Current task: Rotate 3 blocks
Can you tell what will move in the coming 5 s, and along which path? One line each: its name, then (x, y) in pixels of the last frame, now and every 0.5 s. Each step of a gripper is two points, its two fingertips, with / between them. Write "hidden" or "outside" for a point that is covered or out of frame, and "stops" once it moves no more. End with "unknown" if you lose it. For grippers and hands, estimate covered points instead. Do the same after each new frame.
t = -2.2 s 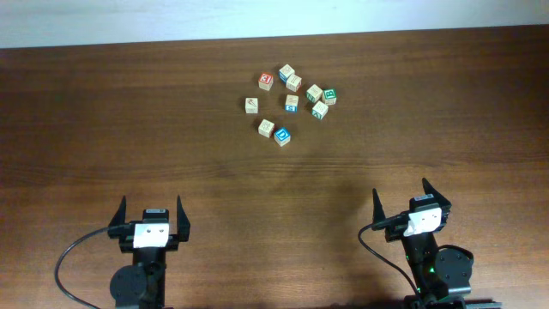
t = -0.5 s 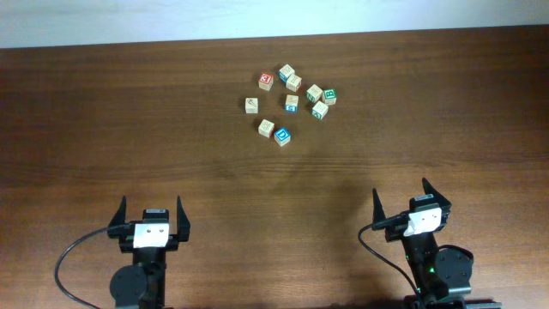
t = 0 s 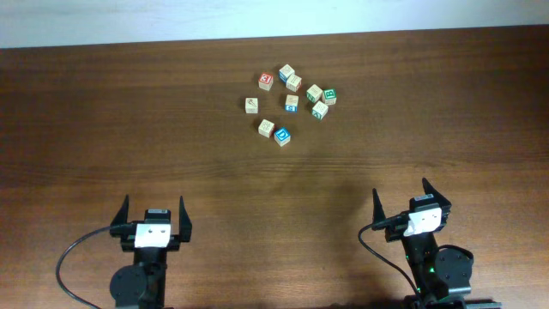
robot's left gripper: (130, 197)/(179, 198) (143, 192)/(191, 199) (146, 186)/(195, 197) (149, 156)/(197, 171) (168, 135)/(207, 146) (190, 144)/(222, 150) (175, 132)/(205, 127) (171, 130)/(196, 122) (172, 137)/(202, 127) stops
robot's right gripper: (376, 190)/(421, 180) (376, 190)/(421, 179) (384, 183)/(433, 172) (375, 171)/(421, 155) (353, 153)/(389, 137) (331, 148)/(356, 140) (321, 120)/(351, 117) (271, 113)/(293, 109) (273, 136)/(293, 130) (278, 136)/(289, 132) (276, 134)/(287, 130)

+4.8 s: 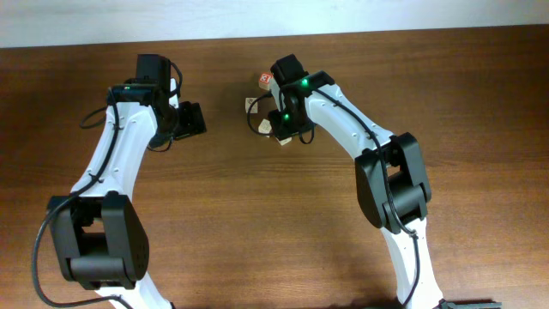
wooden block with blue D face: (284, 136) (286, 136) (289, 155) (292, 174) stops
plain cream wooden block: (266, 128) (266, 128) (266, 128) (266, 128) (266, 128) (266, 128) (269, 132) (278, 150) (280, 164) (279, 171) (277, 178)
robot's left gripper: (171, 137)/(202, 127) (171, 137)/(202, 127) (171, 137)/(202, 127) (170, 137)/(204, 126) (168, 137)/(203, 125) (150, 139)/(186, 124) stops
robot's right gripper: (276, 134)/(287, 129) (280, 135)/(287, 133) (285, 158)/(292, 157) (285, 172)/(301, 170) (273, 127)/(291, 125) (257, 115)/(279, 119) (263, 124)/(276, 127) (275, 146)/(284, 147) (268, 176)/(279, 175) (269, 166)/(286, 164) (275, 91)/(299, 90)

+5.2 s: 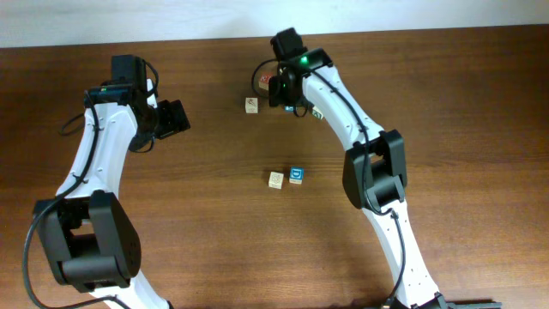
wooden block with blue 5 side: (292, 103) (301, 121) (311, 139) (319, 155) (318, 165) (318, 174) stops
robot's left gripper: (150, 139)/(186, 125) (150, 139)/(186, 125) (149, 140)/(184, 125) (148, 140)/(184, 125) (148, 140)/(184, 125) (184, 147)/(221, 138) (214, 150)/(246, 145) (254, 162)/(254, 162) (266, 175)/(266, 175) (269, 179)/(269, 179) (274, 179)/(274, 179)
robot's right gripper: (274, 100)/(295, 100) (286, 111)/(296, 111) (306, 148)/(318, 146) (315, 162)/(323, 161) (324, 161)/(332, 160) (312, 179)/(323, 180) (309, 185)/(326, 187) (311, 161)/(323, 162) (307, 163)/(314, 164) (297, 169)/(298, 170) (300, 173)/(301, 173)

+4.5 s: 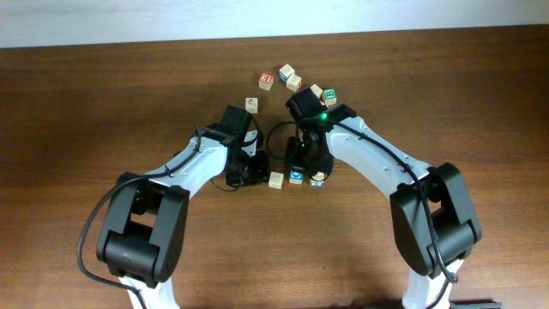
robot's right gripper: (297, 169)/(298, 170) (300, 173)/(301, 173) (301, 178)/(302, 178) (299, 157)/(301, 157) (296, 164)/(296, 164) (294, 167)/(294, 167) (292, 168)/(292, 168) (291, 167)/(292, 167) (291, 168)/(291, 168) (290, 168)/(290, 168) (337, 133)/(337, 133)

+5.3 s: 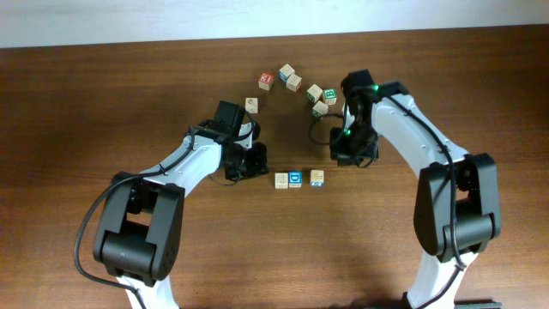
robot's right gripper: (339, 163)/(339, 163) (327, 174)/(327, 174) (322, 179)/(322, 179) (319, 178)/(319, 178) (316, 179)/(316, 179) (314, 193)/(314, 193) (310, 191)/(311, 191) (310, 190)/(310, 190) (318, 180)/(318, 180) (329, 171)/(329, 171) (323, 176)/(323, 176)

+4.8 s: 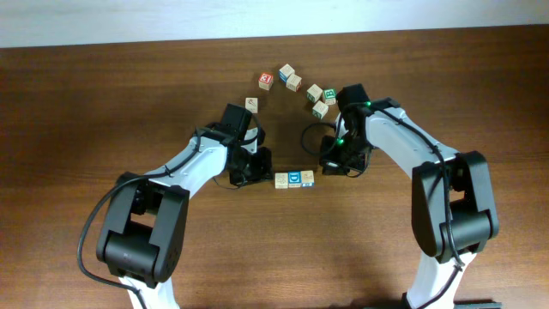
wooden block with blue D face: (294, 179) (296, 179) (294, 175) (293, 171) (290, 172) (288, 172) (288, 172) (288, 172) (287, 173) stops
plain cream wooden block: (281, 180) (283, 180) (281, 176) (280, 173) (277, 173) (275, 173) (275, 173) (275, 174) (275, 174) (271, 173) (270, 173)
wooden block with blue 5 side: (307, 179) (309, 179) (307, 174) (305, 170) (303, 171) (300, 171) (300, 171) (300, 171) (300, 172) stops
robot's right gripper: (324, 172)/(324, 172) (322, 176)/(322, 176) (315, 176)/(315, 176) (312, 169)/(312, 169) (310, 169)/(310, 169) (308, 169)/(308, 169) (307, 169)/(307, 169) stops

